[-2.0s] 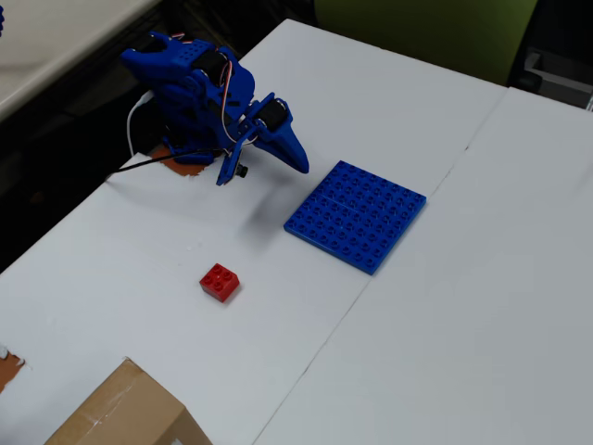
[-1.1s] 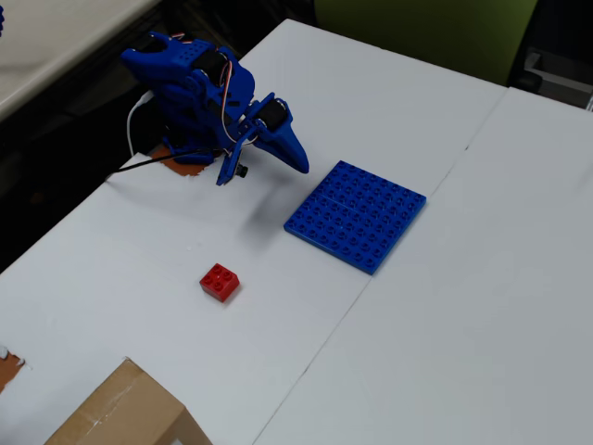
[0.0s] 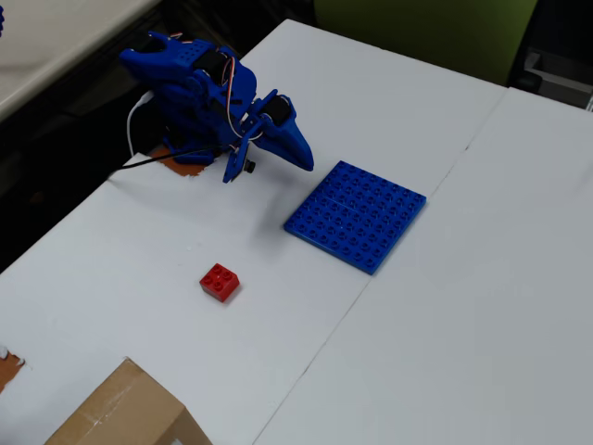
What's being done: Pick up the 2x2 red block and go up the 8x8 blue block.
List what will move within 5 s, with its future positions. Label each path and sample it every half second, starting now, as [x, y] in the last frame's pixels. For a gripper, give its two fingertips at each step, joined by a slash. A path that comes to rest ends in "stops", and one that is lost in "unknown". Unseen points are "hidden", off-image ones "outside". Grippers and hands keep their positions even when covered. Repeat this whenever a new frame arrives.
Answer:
red 2x2 block: [220, 283] [220, 283] [220, 283] [220, 283] [220, 283] [220, 283] [219, 283] [219, 285] [219, 286] [223, 275] [235, 245]
gripper: [309, 177]/[309, 177] [313, 164]/[313, 164] [283, 170]/[289, 167] [232, 212]/[237, 208] [222, 278]/[240, 261] [208, 288]/[231, 264] [209, 295]/[232, 269] [210, 298]/[231, 274] [209, 300]/[224, 283] [210, 296]/[222, 279] [233, 256]/[241, 238]

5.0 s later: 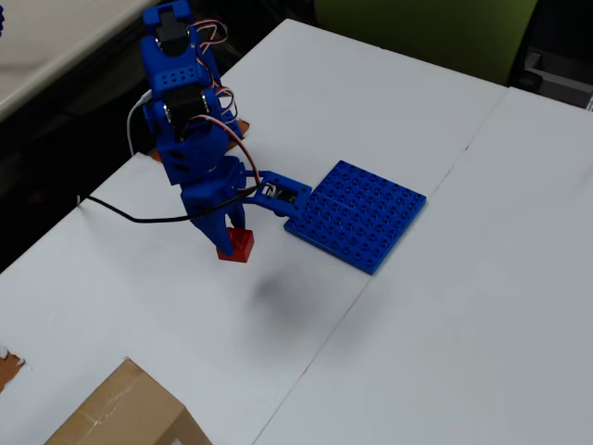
red 2x2 block: [235, 245] [283, 202] [311, 172] [325, 161] [339, 163] [353, 168] [349, 163] [344, 159] [345, 158] [350, 163] [351, 165]
gripper: [233, 256]/[241, 238] [284, 213]/[284, 199] [320, 178]/[312, 168] [335, 164]/[321, 157] [350, 166]/[333, 160] [365, 171]/[347, 165] [361, 166]/[343, 160] [355, 162]/[337, 155] [356, 161]/[338, 153] [359, 163]/[341, 156] [364, 167]/[345, 160]

